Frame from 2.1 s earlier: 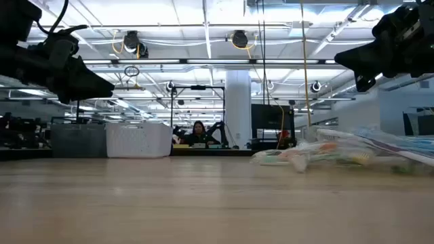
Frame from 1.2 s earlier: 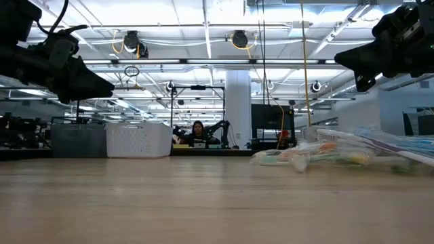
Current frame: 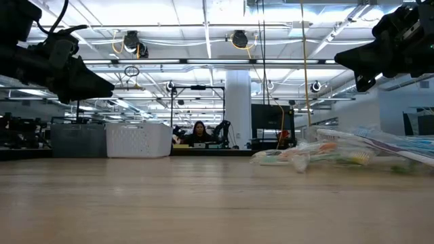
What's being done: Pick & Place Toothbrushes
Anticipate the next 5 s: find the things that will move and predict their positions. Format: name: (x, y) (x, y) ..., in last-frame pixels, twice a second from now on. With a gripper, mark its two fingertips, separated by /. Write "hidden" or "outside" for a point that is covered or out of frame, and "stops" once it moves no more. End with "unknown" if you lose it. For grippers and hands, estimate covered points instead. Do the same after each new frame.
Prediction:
wrapped white and purple toothbrush: (363, 141) (363, 141) (363, 141) (363, 141) (363, 141) (363, 141) (363, 141) (358, 129) (352, 118) (347, 106) (293, 80)
robot's left gripper: (113, 94)/(115, 88) (113, 94)/(115, 88) (113, 93)/(115, 87) (116, 79)/(118, 71) (116, 79)/(118, 70) (116, 75)/(119, 66) (116, 75)/(119, 66) (116, 75)/(119, 66) (116, 75)/(119, 66) (117, 67)/(119, 56) (124, 54)/(124, 41)
robot's right gripper: (335, 77)/(335, 78) (334, 73)/(333, 74) (336, 72)/(335, 73) (347, 110)/(347, 110) (357, 123)/(358, 124) (357, 125)/(360, 132) (357, 130)/(361, 136) (354, 142)/(357, 147) (349, 140)/(349, 140) (302, 78)/(302, 78) (267, 38)/(267, 38)

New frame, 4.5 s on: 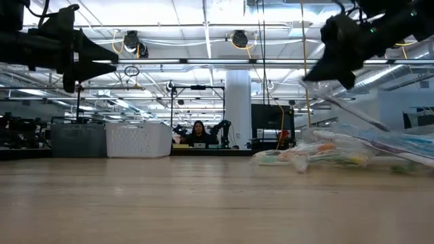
wrapped white and purple toothbrush: (347, 106) (293, 80) (239, 54) (228, 46) (226, 47) (226, 50) (211, 52) (171, 54) (131, 71) (92, 91) (88, 107)
robot's left gripper: (117, 67)/(119, 56) (124, 54)/(124, 41) (147, 50)/(148, 37) (194, 37)/(197, 25) (225, 42)/(228, 29) (226, 42)/(227, 41) (223, 45)/(223, 44) (180, 47)/(180, 47) (126, 57)/(126, 57) (101, 82)/(101, 82) (97, 101)/(97, 101)
robot's right gripper: (302, 78)/(302, 78) (267, 38)/(267, 38) (232, 19)/(232, 19) (221, 9)/(221, 9) (221, 10)/(221, 10) (221, 12)/(221, 12) (222, 15)/(223, 17) (234, 25)/(235, 32) (241, 44)/(242, 51) (244, 38)/(243, 46) (244, 37)/(243, 45)

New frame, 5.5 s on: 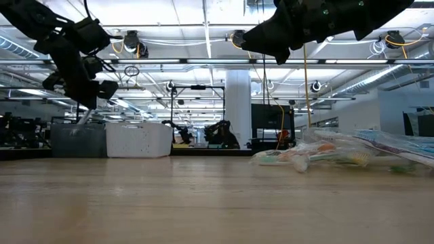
wrapped white and purple toothbrush: (85, 118) (84, 135) (83, 144) stops
wrapped teal and white toothbrush: (395, 142) (395, 142) (395, 142) (395, 142) (395, 142) (395, 142) (395, 142) (397, 142) (395, 142) (369, 120) (300, 63)
robot's left gripper: (92, 107)/(96, 107) (88, 106)/(97, 108) (103, 102)/(112, 101) (144, 71)/(146, 65) (158, 63)/(160, 56) (166, 63)/(167, 55) (166, 64)/(167, 56) (166, 65)/(167, 57) (166, 64)/(167, 56) (166, 64)/(168, 56) (172, 43)/(173, 33)
robot's right gripper: (244, 37)/(243, 45) (244, 38)/(243, 45) (253, 62)/(252, 69) (268, 78)/(267, 84) (319, 97)/(320, 101) (352, 113)/(352, 117) (354, 129)/(355, 131) (355, 140)/(356, 141) (359, 149)/(359, 149) (325, 109)/(325, 109) (265, 28)/(265, 28)

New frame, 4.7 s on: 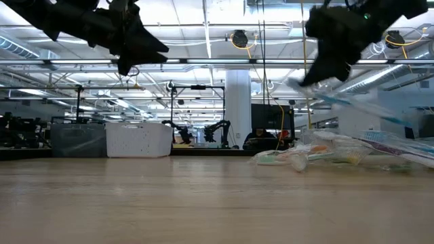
wrapped teal and white toothbrush: (353, 106) (264, 34) (253, 31) (254, 32) (255, 33) (256, 34) (256, 40) (238, 38) (151, 18) hidden hidden
robot's left gripper: (168, 58)/(170, 49) (177, 36)/(178, 26) (203, 31)/(203, 20) (236, 27)/(238, 15) (250, 24)/(253, 12) (254, 20)/(256, 13) (255, 18)/(255, 18) (243, 22)/(244, 22) outside outside outside
robot's right gripper: (299, 82)/(299, 82) (256, 11)/(256, 11) (248, 7)/(248, 7) (248, 5)/(248, 5) (248, 5)/(248, 5) (248, 6)/(248, 6) (248, 5)/(248, 5) (256, 6)/(256, 15) (265, 9)/(264, 20) (278, 1)/(274, 15) outside/(282, 13)

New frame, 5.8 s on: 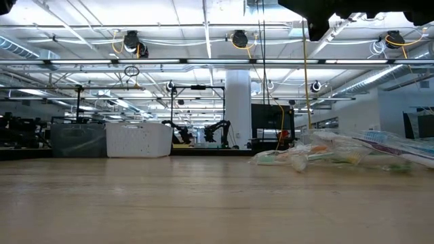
wrapped blue and white toothbrush: (403, 145) (403, 145) (403, 145) (403, 145) (403, 145) (403, 145) (403, 145) (403, 145) (403, 145) (400, 145) (385, 137)
robot's left gripper: outside outside outside outside outside outside (57, 26)/(56, 10) (119, 22)/(120, 10) (150, 36)/(153, 27) (157, 49)/(161, 40) (157, 49)/(161, 41)
robot's right gripper: outside outside outside outside outside (285, 8)/(280, 19) (295, 62)/(294, 69) (328, 119)/(330, 122) (352, 139)/(353, 143) (361, 142)/(362, 147) (367, 147)/(367, 148)

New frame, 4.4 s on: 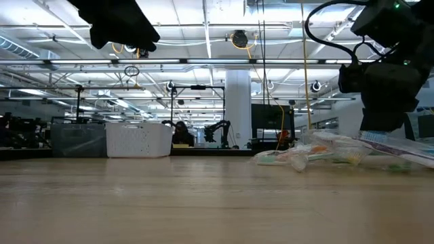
wrapped blue and white toothbrush: (403, 147) (388, 138) (372, 130) (345, 100) (310, 56) (281, 19) (280, 12) (280, 12) (279, 12) (281, 10) (287, 4)
robot's left gripper: (157, 48)/(160, 40) (157, 49)/(161, 41) (157, 49)/(161, 41) (165, 37)/(169, 27) (188, 11)/outside (226, 20)/(232, 8) (236, 15)/outside outside (274, 4)/outside outside (293, 4)/outside
robot's right gripper: (358, 142)/(359, 147) (367, 146)/(367, 148) (343, 125)/(343, 125) (302, 70)/(302, 70) (281, 1)/(281, 1) outside outside stops

